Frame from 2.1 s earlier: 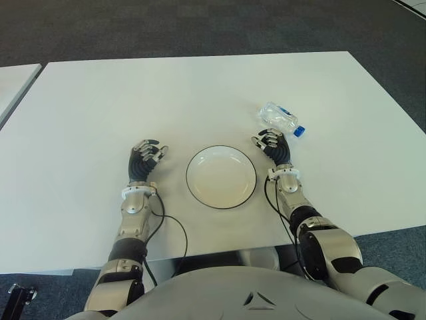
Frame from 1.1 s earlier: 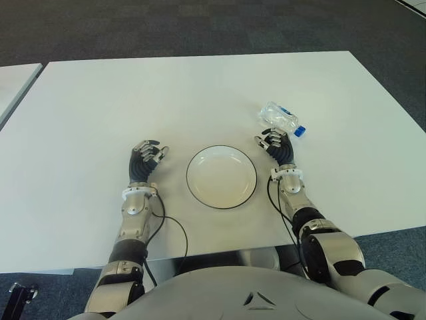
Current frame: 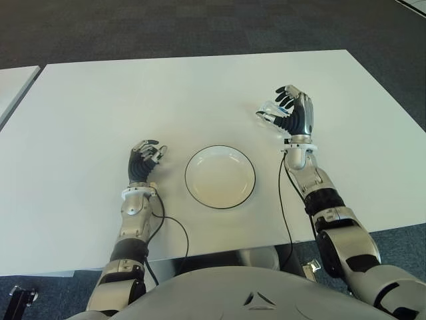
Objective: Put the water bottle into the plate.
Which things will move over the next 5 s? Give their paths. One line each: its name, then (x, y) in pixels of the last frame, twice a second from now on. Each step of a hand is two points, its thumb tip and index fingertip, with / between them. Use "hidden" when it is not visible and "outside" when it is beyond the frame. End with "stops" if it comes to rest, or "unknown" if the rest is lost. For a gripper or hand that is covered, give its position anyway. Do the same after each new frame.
clear water bottle with blue cap: (281, 119) (281, 119) (281, 119) (281, 119) (280, 120) (274, 124) (271, 126) (272, 126) (274, 124) (278, 119) (285, 113)
right robot hand: (257, 113)/(276, 91) (262, 99)/(284, 75) (260, 103)/(286, 77) (261, 116)/(283, 94) (261, 128)/(281, 109) (260, 137)/(279, 116) (262, 140)/(279, 118) (262, 140)/(280, 119) (264, 138)/(283, 121) (266, 130)/(286, 120) (272, 121)/(293, 118)

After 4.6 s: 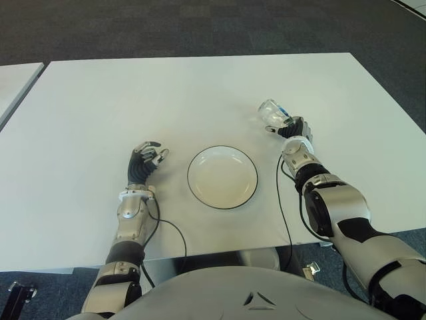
clear water bottle with blue cap: (279, 118) (287, 112) (295, 106) (291, 94) (270, 77) (254, 84) (236, 121) (234, 154) (235, 168) stops
right robot hand: (266, 128)/(286, 120) (274, 119)/(295, 118) (281, 110)/(304, 116) (276, 100)/(301, 105) (255, 93)/(284, 84) (241, 110)/(267, 78) (233, 146)/(240, 106) (240, 174)/(234, 135) (244, 184)/(237, 148) (243, 182)/(239, 148) (244, 180)/(239, 146)

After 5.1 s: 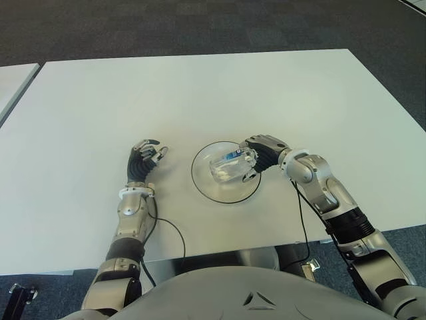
clear water bottle with blue cap: (236, 165) (231, 171) (227, 175) (226, 175) (224, 171) (222, 167) stops
right robot hand: (244, 180)/(240, 145) (238, 185)/(228, 146) (233, 188)/(218, 147) (227, 183)/(213, 146) (224, 180)/(213, 144) (223, 176)/(212, 141) (228, 157)/(229, 113) (236, 140)/(255, 95) (248, 130)/(267, 100) (259, 125)/(269, 109) (264, 122)/(269, 112)

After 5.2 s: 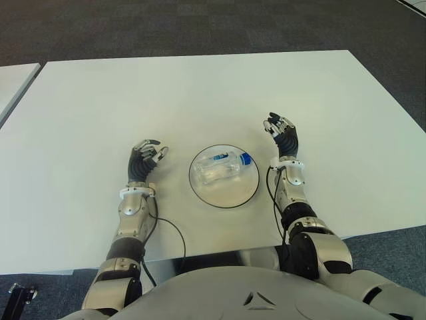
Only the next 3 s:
right robot hand: (265, 122)/(270, 114) (260, 128)/(264, 121) (259, 131)/(262, 124) (262, 130)/(265, 124) (263, 133)/(266, 128) stops

